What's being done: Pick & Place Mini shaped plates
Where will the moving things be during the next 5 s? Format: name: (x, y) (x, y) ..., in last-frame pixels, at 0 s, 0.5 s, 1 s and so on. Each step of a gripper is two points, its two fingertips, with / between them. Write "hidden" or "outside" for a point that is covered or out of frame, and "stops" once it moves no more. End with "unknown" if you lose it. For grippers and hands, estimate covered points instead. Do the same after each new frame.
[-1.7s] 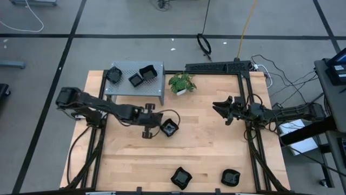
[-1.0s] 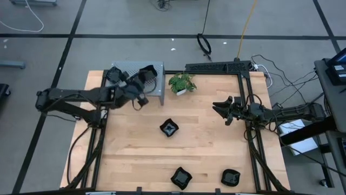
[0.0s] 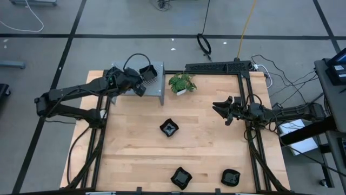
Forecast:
robot's left gripper: (138, 79)/(139, 79) (140, 77)/(140, 77) (138, 79)/(138, 79) (136, 80)/(137, 81) (137, 79)/(137, 80) (136, 76)/(139, 79) (146, 75)/(150, 80) (158, 87)/(160, 93) (170, 116)/(169, 123) (170, 134)/(167, 140) (169, 131)/(167, 137)

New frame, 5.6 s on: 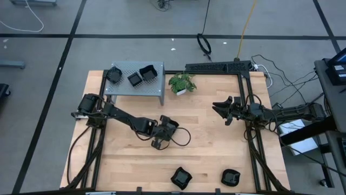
black flared mini plate: (170, 127) (188, 105) (167, 65) (156, 67) (148, 69) (148, 71) hidden (148, 72) stops
robot's left gripper: (168, 132)/(168, 133) (187, 113)/(187, 113) (171, 73)/(171, 73) (153, 71)/(153, 71) (149, 75)/(149, 75) (148, 74)/(149, 76) (156, 71)/(160, 78) (171, 78)/(174, 86) (184, 85)/(188, 93) (186, 118)/(188, 126) (182, 154)/(182, 164)
robot's right gripper: (213, 106)/(214, 103) (213, 106)/(213, 103) (212, 107)/(212, 104) (211, 108)/(212, 105) (211, 108)/(212, 105) (211, 108)/(212, 105) (211, 108)/(212, 105) (211, 108)/(212, 105) (211, 108)/(212, 105) (212, 107)/(212, 104) (221, 100)/(218, 99)

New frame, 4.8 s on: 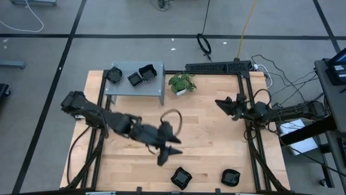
black flared mini plate: (181, 178) (181, 178) (181, 178) (181, 178) (181, 178) (180, 179) (180, 165) (183, 128) (185, 92) (163, 70) (151, 71)
robot's left gripper: (182, 142)/(183, 151) (175, 159)/(178, 167) (173, 163)/(176, 170) (174, 165)/(178, 171) (173, 169)/(178, 176) (174, 172)/(177, 176) (177, 175)/(177, 175) (185, 154)/(185, 154) (187, 94)/(187, 94) (158, 67)/(158, 67) (146, 65)/(147, 66)

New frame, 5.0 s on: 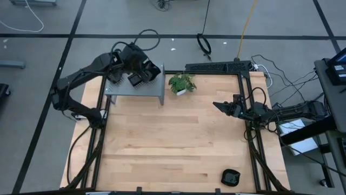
robot's left gripper: (146, 65)/(147, 66) (140, 62)/(140, 62) (143, 64)/(143, 65) (142, 59)/(144, 62) (140, 60)/(144, 65) (141, 62)/(143, 65) (144, 62)/(144, 63) (145, 64)/(146, 64) (145, 65)/(145, 66) (149, 59)/(150, 65) (158, 57)/(161, 63)

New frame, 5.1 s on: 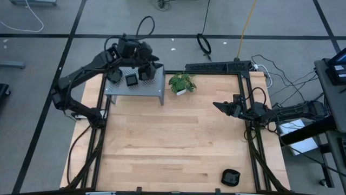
robot's left gripper: (160, 59)/(163, 65) (171, 77)/(173, 82) (180, 101)/(180, 108) (177, 116)/(177, 124) (176, 118)/(176, 126) (176, 118)/(176, 126) (176, 119)/(176, 127) (175, 119)/(175, 128) (175, 117)/(176, 126) (176, 113)/(177, 121) (176, 114)/(176, 122)
robot's right gripper: (216, 103)/(214, 103) (216, 103)/(214, 103) (216, 103)/(214, 103) (216, 103)/(214, 103) (216, 101)/(215, 102) (218, 96)/(217, 96) (212, 114)/(211, 112) (222, 151)/(220, 147) (238, 176)/(235, 172) (227, 170)/(224, 166) (227, 176)/(225, 172)

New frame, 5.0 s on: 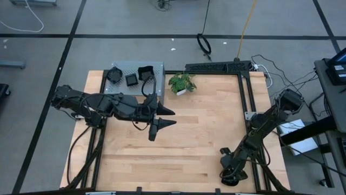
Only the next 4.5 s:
black rounded mini plate: (231, 178) (230, 179) (203, 153) (179, 130) (169, 120) stops
robot's left gripper: (176, 114)/(176, 122) (176, 114)/(176, 122) (176, 114)/(176, 122) (176, 112)/(177, 121) (177, 107)/(178, 115) (177, 103)/(179, 110) (177, 103)/(179, 110) (177, 103)/(178, 110) (176, 104)/(177, 111) (168, 112)/(169, 120)
robot's right gripper: (227, 176)/(225, 172) (225, 174)/(225, 174) (205, 147)/(205, 147) (177, 122)/(177, 122) (169, 112)/(169, 112) (171, 107)/(173, 103) (193, 97)/(195, 92) (212, 97)/(214, 93) (219, 100)/(219, 96) (215, 105)/(216, 101)

